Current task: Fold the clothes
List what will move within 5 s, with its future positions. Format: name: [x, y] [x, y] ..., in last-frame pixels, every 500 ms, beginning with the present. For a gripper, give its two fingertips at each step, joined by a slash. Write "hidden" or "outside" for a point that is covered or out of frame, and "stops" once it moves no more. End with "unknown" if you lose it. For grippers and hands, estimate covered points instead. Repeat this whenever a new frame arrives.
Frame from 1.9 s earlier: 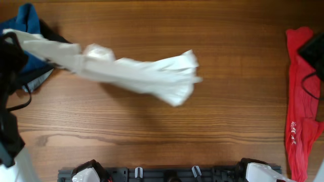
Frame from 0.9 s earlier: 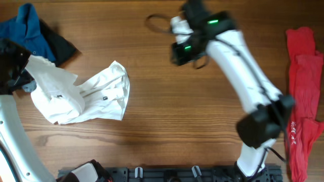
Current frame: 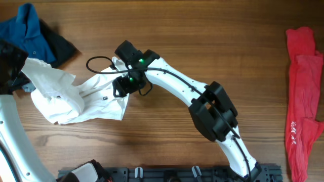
white T-shirt with black logo: [78, 95] [78, 95] [78, 95] [89, 93] [106, 89] [120, 86] stops
robot's right gripper: [115, 95]/[126, 90] [116, 95]/[126, 91] [119, 98]/[120, 98] [140, 75]/[140, 75] [162, 70]/[163, 70] [177, 87]/[186, 84] [180, 92]/[191, 91] [175, 92]/[185, 94] [186, 95]/[195, 98] [180, 99]/[191, 101] [181, 100]/[186, 101]

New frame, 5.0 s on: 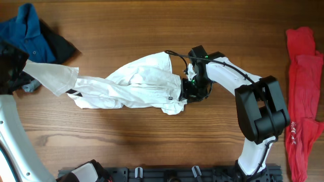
white T-shirt with black logo: [120, 86] [120, 86] [120, 86] [117, 80] [123, 82] [128, 85] [129, 86] [121, 81] [143, 79] [154, 91] [146, 70]
robot's left gripper: [13, 63]/[13, 63] [13, 63]/[13, 63] [13, 63]/[13, 63] [12, 63]/[12, 63] [15, 61]/[15, 61] [16, 61]/[16, 61] [16, 61]/[16, 61] [17, 55]/[18, 55] [10, 31]/[10, 31] [4, 37]/[4, 37] outside
robot's right gripper: [181, 100]/[186, 101] [185, 103]/[186, 103] [193, 95]/[193, 95] [199, 68]/[199, 68] [216, 74]/[216, 74] [214, 91]/[215, 91] [210, 99]/[210, 99] [216, 60]/[216, 60] [281, 31]/[281, 31] [320, 43]/[320, 43] [256, 5]/[257, 5]

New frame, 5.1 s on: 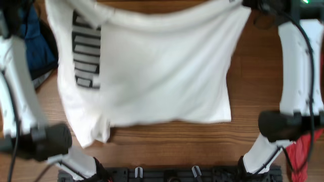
white T-shirt with black logo: [144, 63] [177, 3] [159, 35] [157, 57] [156, 67] [155, 71] [154, 67] [154, 66] stops
robot's left gripper: outside outside [75, 42]/[75, 42] [85, 87]/[85, 87] [69, 105]/[69, 105] [68, 106]/[68, 106] [64, 87]/[64, 87] [65, 80]/[65, 80] [69, 78]/[69, 78] [75, 84]/[82, 77] [81, 84]/[90, 75]
robot's right gripper: outside outside [261, 44]/[261, 44] [241, 85]/[241, 85] [250, 101]/[250, 101] [253, 103]/[253, 103] [248, 94]/[248, 94] [246, 81]/[247, 81] [246, 76]/[246, 76] [245, 78]/[245, 78] [244, 82]/[244, 82]

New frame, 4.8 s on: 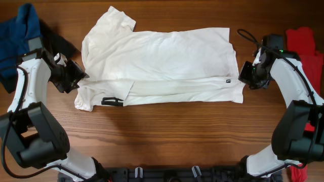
robot's left gripper: [77, 85]/[86, 76] [83, 90]/[92, 81] [81, 91]/[89, 81] [82, 88]/[90, 79] [87, 89]/[94, 82] [86, 81]/[86, 81] [76, 74]/[76, 74] [76, 71]/[76, 71] [78, 72]/[79, 71] [81, 83]/[89, 75] [82, 92]/[91, 85]
robot's right gripper: [244, 81]/[244, 81] [244, 83]/[244, 83] [244, 84]/[244, 84] [244, 84]/[244, 84] [244, 84]/[244, 84] [244, 85]/[244, 85] [243, 80]/[244, 80] [243, 73]/[244, 73] [239, 70]/[247, 74] [221, 75]/[228, 78] [220, 86]/[227, 89]

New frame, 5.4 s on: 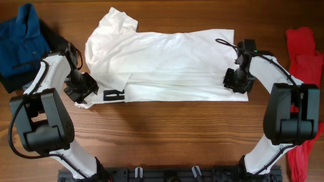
white T-shirt with black logo: [158, 64] [164, 65] [169, 67] [174, 68] [172, 68] [171, 70] [171, 70] [171, 70] [171, 71] [172, 74] [173, 80]
robot's left gripper: [85, 101]/[94, 93] [85, 103]/[94, 96] [95, 113]/[104, 105] [99, 116]/[107, 109] [88, 107]/[88, 106] [63, 101]/[65, 99] [76, 101]/[78, 99] [95, 83]/[98, 80] [102, 86]/[107, 84] [95, 102]/[100, 99] [80, 111]/[84, 108]
robot's right gripper: [228, 89]/[235, 91] [243, 91]/[250, 95] [243, 91]/[250, 94] [243, 91]/[250, 94] [243, 91]/[250, 94] [243, 91]/[250, 94] [243, 90]/[250, 94] [243, 90]/[250, 93] [241, 91]/[249, 94] [240, 106]/[247, 109] [252, 113]/[258, 116]

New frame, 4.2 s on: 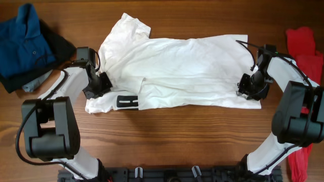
white T-shirt with black logo: [171, 71] [172, 77] [174, 82] stops
robot's left gripper: [101, 91]/[105, 89] [86, 108]/[91, 105] [79, 107]/[82, 104] [67, 70]/[78, 61] [80, 74]/[94, 67] [82, 80]/[95, 73] [82, 81]/[95, 73] stops
robot's right gripper: [240, 97]/[247, 100] [247, 113]/[254, 116] [251, 111]/[257, 114] [250, 89]/[260, 95] [253, 93]/[263, 101] [257, 89]/[269, 97] [254, 92]/[266, 99] [255, 94]/[255, 94] [259, 98]/[265, 103] [261, 99]/[267, 104] [259, 98]/[261, 99]

